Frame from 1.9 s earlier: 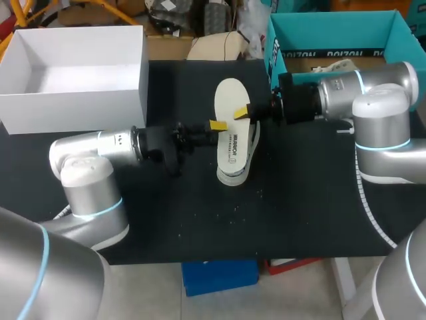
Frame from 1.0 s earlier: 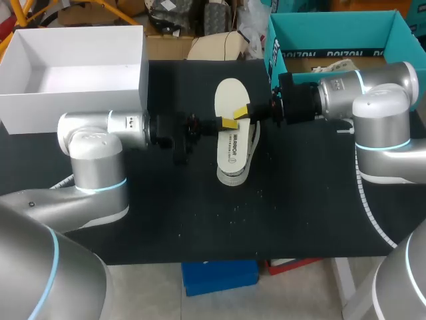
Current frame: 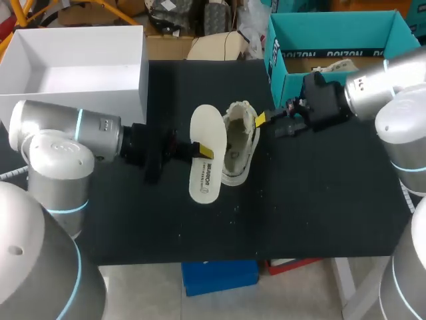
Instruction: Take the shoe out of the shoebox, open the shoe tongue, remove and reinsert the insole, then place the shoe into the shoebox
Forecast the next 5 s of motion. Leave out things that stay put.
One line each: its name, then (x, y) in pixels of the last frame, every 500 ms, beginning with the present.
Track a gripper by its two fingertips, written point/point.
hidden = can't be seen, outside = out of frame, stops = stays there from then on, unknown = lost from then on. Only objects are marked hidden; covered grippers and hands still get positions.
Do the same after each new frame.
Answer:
white insole: (208, 153) (203, 161) (199, 170) (199, 178) (214, 177) (226, 165) (231, 156) (233, 151) (234, 149) (235, 147) (236, 144)
robot's left gripper: (212, 155)/(212, 156) (204, 158)/(203, 159) (201, 172)/(200, 173) (201, 182)/(200, 184) (218, 182)/(217, 184) (228, 169)/(226, 170) (235, 159)/(233, 160) (239, 153)/(238, 155) (239, 152)/(229, 159) (231, 161)/(229, 162) (233, 155)/(231, 156)
robot's right gripper: (256, 124)/(273, 134) (256, 127)/(281, 131) (257, 138)/(284, 132) (259, 142)/(289, 134) stops

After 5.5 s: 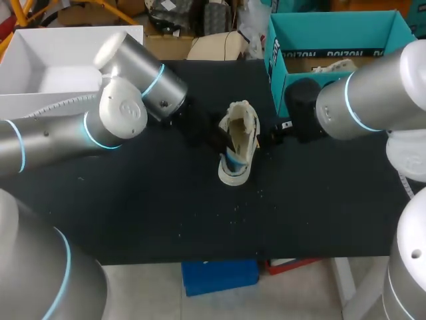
robot's left gripper: (235, 152)/(234, 153) (239, 154)/(228, 160) (233, 148)/(226, 152) (225, 157)/(225, 157) (230, 166)/(230, 166) (238, 145)/(238, 145) (222, 89)/(222, 89) (237, 108)/(237, 108) (236, 129)/(236, 129) (226, 130)/(223, 132) (215, 118)/(196, 138)

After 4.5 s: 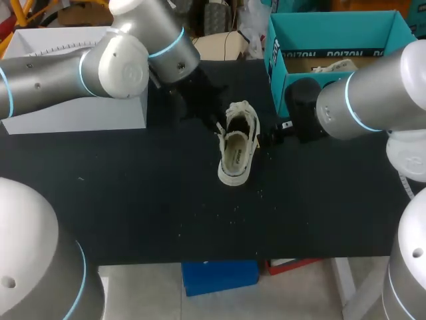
robot's left gripper: (226, 130)/(223, 132) (215, 118)/(196, 138) (212, 113)/(195, 139) (175, 110)/(171, 134) (166, 113)/(166, 139) stops
robot's right gripper: (259, 142)/(288, 134) (259, 142)/(288, 134) (259, 142)/(288, 134) (259, 142)/(288, 134) (260, 143)/(290, 134) (239, 133)/(271, 122) (235, 131)/(267, 119) (234, 123)/(266, 114) (234, 128)/(260, 125) (249, 131)/(267, 129) (255, 135)/(273, 134)

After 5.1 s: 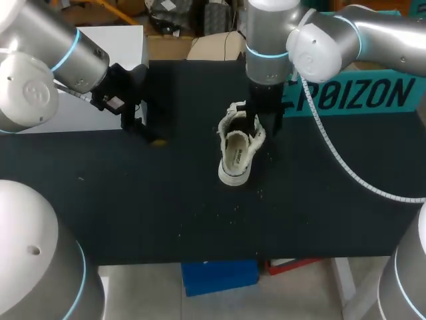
white insole: (236, 146) (236, 146) (236, 146) (242, 147) (267, 102) hidden hidden hidden hidden hidden hidden
black and white canvas sneaker: (240, 143) (239, 143) (238, 143) (242, 143) (263, 98) (272, 85) (297, 61) (328, 33) (341, 24) (341, 27) (338, 41)
robot's right gripper: (254, 136)/(271, 135) (248, 138)/(265, 137) (248, 143)/(261, 143) (255, 140)/(256, 140) (275, 90)/(275, 90) (278, 75)/(278, 74) (287, 52)/(287, 51) (327, 16)/(327, 16) (343, 3)/(343, 3) (341, 17)/(340, 17) (337, 32)/(337, 32)

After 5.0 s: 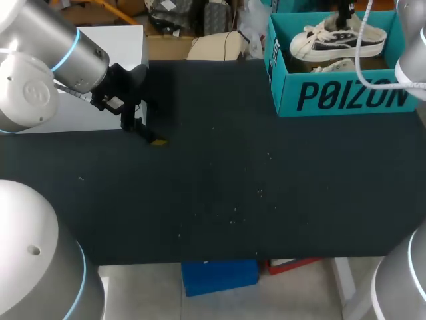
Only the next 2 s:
black and white canvas sneaker: (338, 41) (337, 53) (333, 61) stops
robot's right gripper: (337, 32)/(337, 32) (335, 45)/(335, 44) (332, 49)/(330, 39) (327, 40)/(326, 35) (311, 29)/(312, 24)

